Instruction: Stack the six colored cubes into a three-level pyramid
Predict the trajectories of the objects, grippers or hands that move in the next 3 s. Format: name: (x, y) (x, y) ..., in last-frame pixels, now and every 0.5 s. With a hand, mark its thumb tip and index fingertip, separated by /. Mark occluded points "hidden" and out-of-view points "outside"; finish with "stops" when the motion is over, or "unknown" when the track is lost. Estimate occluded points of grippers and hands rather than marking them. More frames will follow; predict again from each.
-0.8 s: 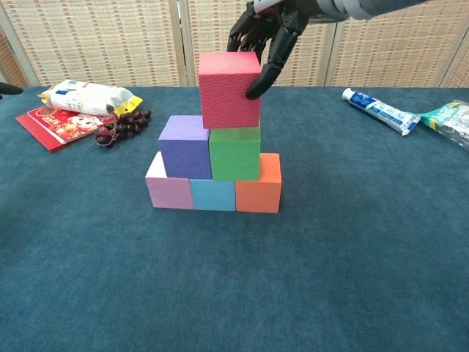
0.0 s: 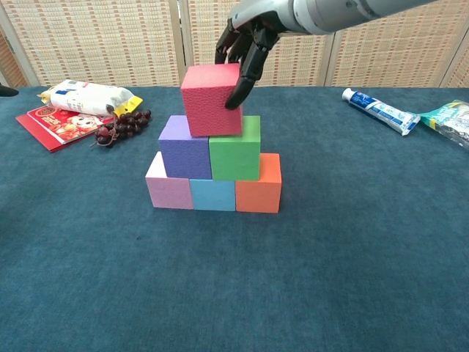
right robot hand: (229, 106)/(219, 70) (220, 109)/(214, 72) (220, 113)/(213, 73) (223, 118)/(209, 69) (267, 100)/(257, 40) (327, 69)/(337, 7) outside

